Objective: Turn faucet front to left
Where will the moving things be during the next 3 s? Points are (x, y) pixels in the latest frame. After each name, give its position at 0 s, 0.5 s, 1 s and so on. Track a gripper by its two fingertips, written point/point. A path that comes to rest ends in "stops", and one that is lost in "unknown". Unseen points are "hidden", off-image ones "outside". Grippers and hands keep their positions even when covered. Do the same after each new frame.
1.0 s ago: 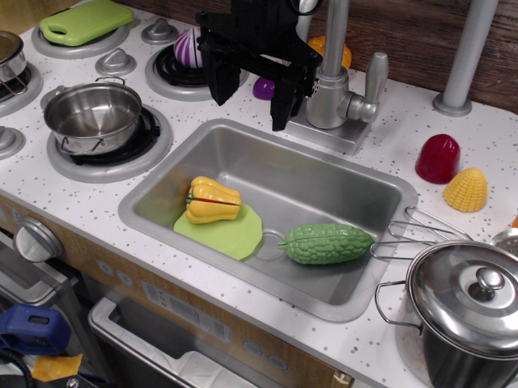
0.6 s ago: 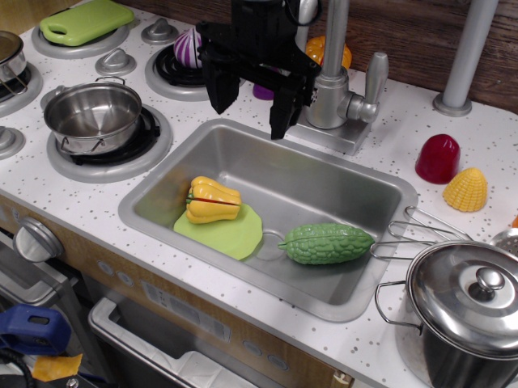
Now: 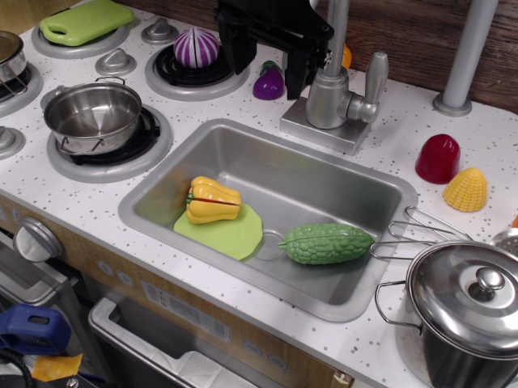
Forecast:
gray faucet spout: (328, 32) (322, 30) (311, 21) (311, 17) (312, 13) stops
black robot gripper: (239, 74)/(292, 99) (248, 59)/(302, 83) (245, 53)/(279, 68) (243, 39)/(271, 53) (241, 25)/(263, 38) (227, 23)/(251, 41) (215, 27)/(246, 53)

